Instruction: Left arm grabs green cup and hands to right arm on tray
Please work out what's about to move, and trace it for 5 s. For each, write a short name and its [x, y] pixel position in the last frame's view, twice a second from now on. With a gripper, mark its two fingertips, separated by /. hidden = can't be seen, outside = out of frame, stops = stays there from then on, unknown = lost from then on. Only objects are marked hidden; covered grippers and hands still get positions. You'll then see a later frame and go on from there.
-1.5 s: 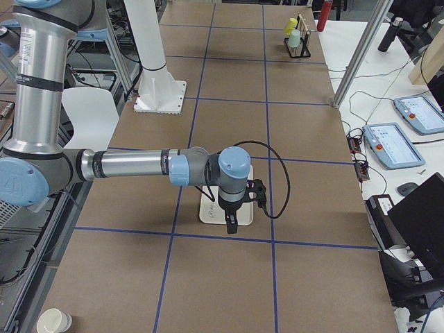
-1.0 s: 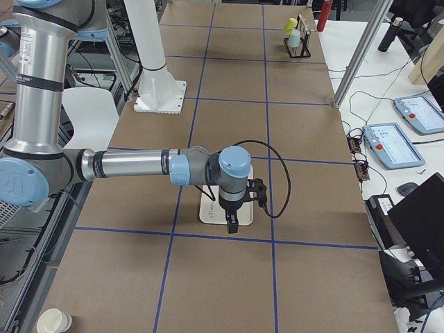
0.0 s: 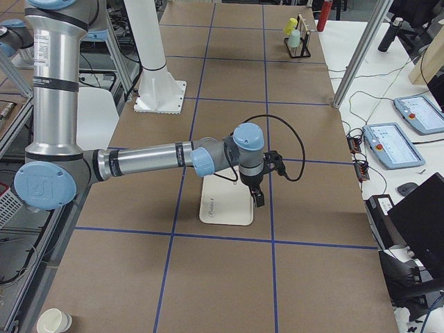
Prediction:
pale green cup: [294, 39] [294, 39] [294, 39] [294, 39] [294, 39] [294, 39] [294, 39] [294, 39] [294, 37] [292, 32] [290, 25]
robot's left gripper: outside outside/[284, 0] [295, 8]/[296, 16] [300, 19]/[302, 28] [298, 27]/[300, 37] [297, 31]/[298, 40] [297, 31]/[298, 41] [297, 32]/[298, 40] [297, 31]/[298, 37] [299, 24]/[299, 30] [298, 15]/[298, 21]
robot's right gripper: [252, 181]/[260, 201] [259, 170]/[267, 188] stops

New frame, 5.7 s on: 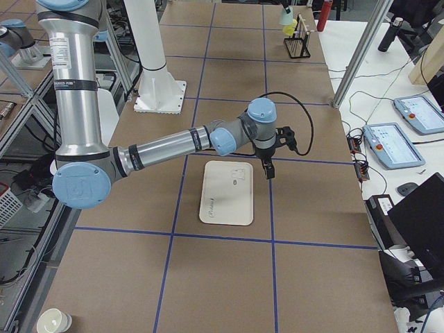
pale green cup: [287, 17] [280, 19] [274, 21] [262, 24] [250, 27] [241, 29] [244, 27] [243, 28] stops
robot's left gripper: [289, 10]/[290, 14] [286, 9]/[288, 10] [276, 18]/[279, 16] [260, 32]/[264, 27] [245, 36]/[249, 29] [243, 31]/[249, 21] [245, 31]/[251, 21] [244, 33]/[250, 24] [241, 36]/[247, 27] stops
robot's right gripper: [262, 159]/[269, 177] [270, 132]/[273, 151] [270, 100]/[269, 120] [260, 77]/[259, 97] [247, 55]/[245, 76] [239, 37]/[237, 57] [236, 27]/[233, 46] [238, 21]/[235, 40] [240, 19]/[237, 38] stops

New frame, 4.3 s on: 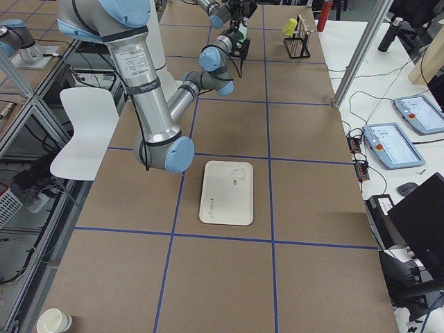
pale green cup: [241, 30] [240, 29] [239, 29] [239, 30] [239, 30] [239, 31] [239, 32] [240, 37] [248, 54] [254, 78] [259, 103]
robot's right gripper: [242, 18]/[238, 37] [242, 18]/[238, 37] [241, 17]/[237, 35] [241, 20]/[238, 32] [241, 22]/[239, 32] [241, 25]/[239, 30] [240, 29]/[240, 30] [240, 31]/[240, 32] [249, 48]/[249, 49] [261, 69]/[261, 70] [262, 98]/[262, 99]

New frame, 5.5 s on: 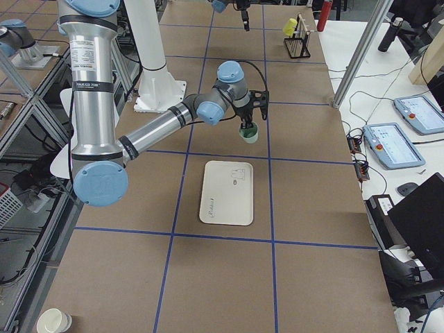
pale green cup: [248, 133] [242, 149] [235, 165] [231, 177] [231, 176] [232, 175] [232, 175] [232, 175] [232, 175] hidden hidden
robot's left gripper: [249, 32]/[248, 30] [252, 20]/[248, 24] [249, 7]/[245, 14] [249, 2]/[245, 8] [249, 2]/[245, 8] [249, 2]/[246, 9] [249, 2]/[246, 9] [249, 2]/[245, 9] outside/[245, 5] outside outside
robot's right gripper: [251, 127]/[251, 128] [240, 155]/[240, 155] [231, 168]/[231, 169] [231, 171]/[231, 172] [232, 168]/[232, 168] [232, 167]/[232, 170] [234, 156]/[235, 170] [239, 156]/[245, 173] [229, 199]/[237, 221] [214, 219]/[217, 244] [216, 219]/[219, 245]

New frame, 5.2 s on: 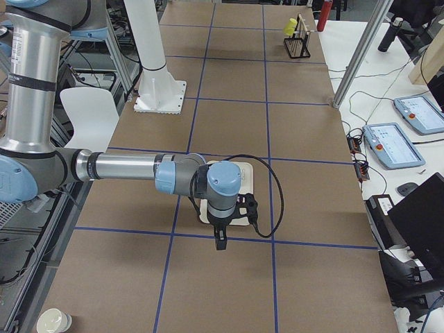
robot's right gripper: [216, 220]/[219, 245] [217, 219]/[220, 244] [222, 216]/[224, 240] stops

